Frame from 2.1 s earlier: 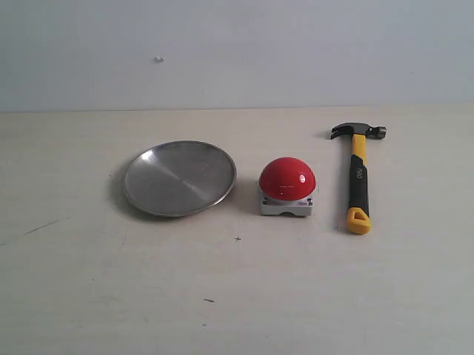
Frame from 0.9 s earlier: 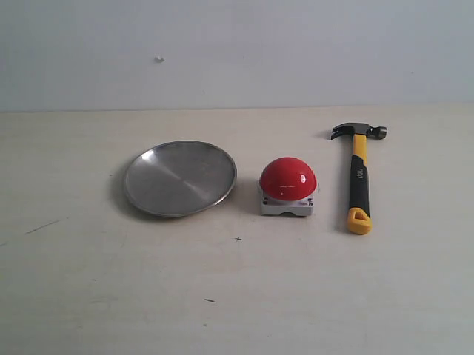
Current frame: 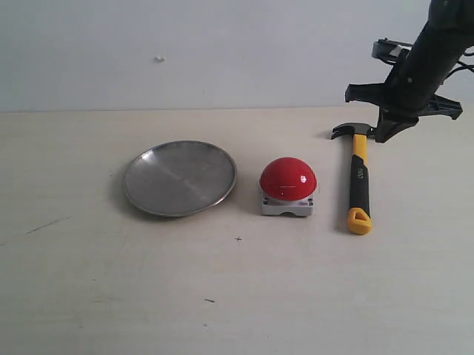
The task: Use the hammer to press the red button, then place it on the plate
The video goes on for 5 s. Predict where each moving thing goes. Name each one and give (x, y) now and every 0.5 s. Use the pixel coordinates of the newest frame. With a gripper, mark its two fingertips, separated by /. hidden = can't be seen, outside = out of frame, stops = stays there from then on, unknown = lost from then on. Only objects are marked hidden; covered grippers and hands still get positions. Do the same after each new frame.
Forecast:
black and yellow claw hammer: (359, 177) (359, 177) (359, 177) (359, 177) (360, 177) (362, 166) (378, 117) (422, 92) (437, 76) (446, 87) (456, 98)
robot's right gripper: (378, 140)/(378, 140) (355, 137)/(373, 140) (345, 150)/(375, 156) (352, 148)/(381, 153) (342, 157)/(370, 162) (351, 151)/(369, 153) (358, 130)/(378, 131) (401, 63)/(426, 66) (427, 45)/(453, 48) (464, 99)/outside (447, 86)/(471, 88)

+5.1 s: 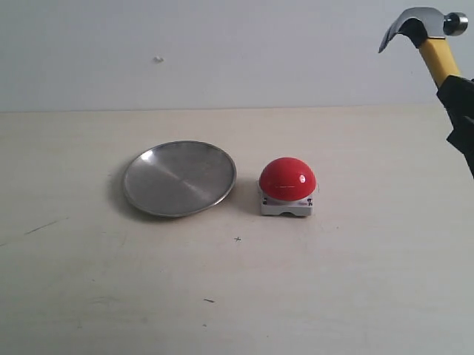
black and yellow claw hammer: (458, 100) (461, 65) (435, 70) (390, 99) (359, 104) (344, 99) (334, 98) (326, 97) (320, 99) (313, 99) (305, 98)
robot's left gripper: outside outside (204, 194)/(218, 192) (294, 132)/(319, 134) (332, 122)/(361, 121) (316, 124)/(349, 123) (319, 123)/(359, 120) (329, 131)/(369, 129) (337, 134)/(359, 132) (320, 130)/(339, 132) (294, 123)/(313, 126)
robot's right gripper: (446, 82)/(469, 86) (454, 7)/outside (359, 35)/(386, 36) (357, 41)/(381, 51) (351, 33)/(374, 44) (326, 30)/(347, 41) (321, 29)/(342, 42) (302, 24)/(324, 34) (304, 30)/(327, 38) (299, 50)/(342, 67) (305, 81)/(352, 94)

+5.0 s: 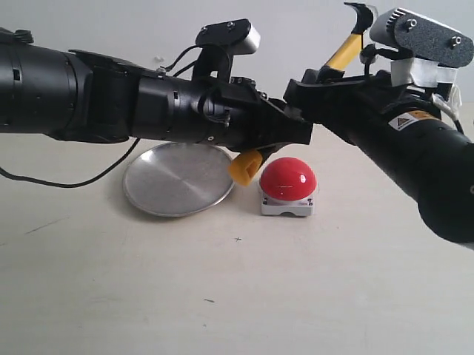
black and yellow claw hammer: (305, 98) (252, 80) (216, 142) (208, 182) (213, 193) (214, 199) (218, 198) (222, 192) (223, 186) (224, 176) (216, 170)
robot's left gripper: (294, 123)/(313, 126) (238, 107)/(256, 111) (191, 156)/(209, 164) (196, 216)/(213, 231) (192, 214)/(209, 228) (195, 216)/(211, 230) (194, 220)/(211, 232) (206, 208)/(223, 219) (207, 222)/(223, 234) (202, 171)/(220, 181) (206, 217)/(223, 227)
robot's right gripper: (305, 81)/(352, 94) (347, 64)/(402, 71) (464, 133)/(467, 133) outside outside (469, 270)/(469, 269) (466, 274)/(467, 273) outside outside stops

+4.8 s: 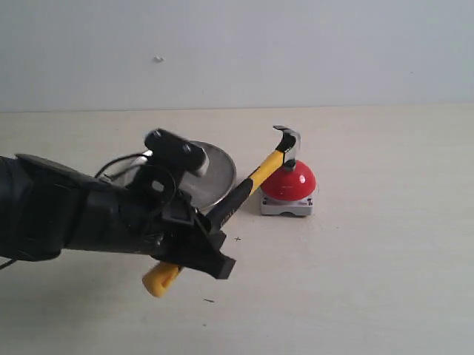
black and yellow claw hammer: (227, 209) (200, 112) (145, 135) (163, 159) (171, 168) (172, 167) (177, 172) (183, 178) stops
robot's left gripper: (210, 228)/(226, 239) (183, 136)/(203, 142) (144, 158)/(156, 151) (171, 188)/(182, 181) (167, 200)/(179, 194) (169, 192)/(181, 186) (169, 195)/(183, 188) (156, 178)/(172, 171) (120, 153)/(120, 153) (64, 163)/(64, 164) outside

